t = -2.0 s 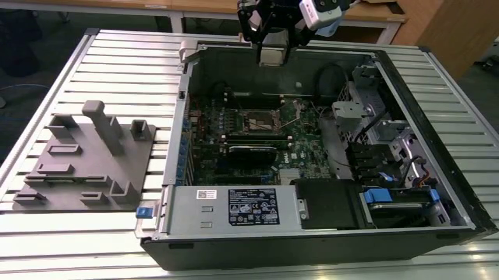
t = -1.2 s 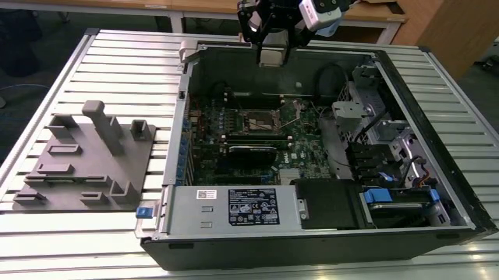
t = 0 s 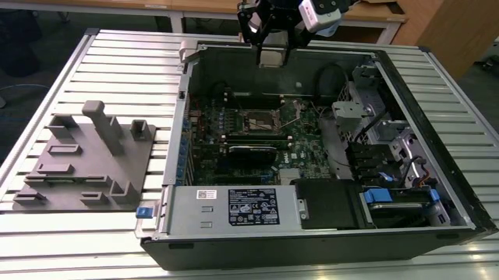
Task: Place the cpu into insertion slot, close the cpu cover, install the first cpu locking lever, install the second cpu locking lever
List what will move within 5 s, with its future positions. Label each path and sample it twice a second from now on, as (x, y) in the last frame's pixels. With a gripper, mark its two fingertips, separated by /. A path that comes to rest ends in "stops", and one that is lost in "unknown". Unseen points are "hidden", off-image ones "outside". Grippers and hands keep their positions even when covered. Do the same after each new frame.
silver square CPU: (271, 59) (271, 60) (271, 60) (271, 61) (271, 62) (271, 63) (270, 65) (270, 67) (270, 70) stops
gripper: (280, 70)/(258, 69) (280, 71)/(258, 70) (280, 71)/(258, 70) (280, 72)/(258, 71) (280, 73)/(258, 72) (280, 74)/(258, 73) (280, 75)/(258, 73) (280, 76)/(258, 75) (279, 80)/(258, 79) stops

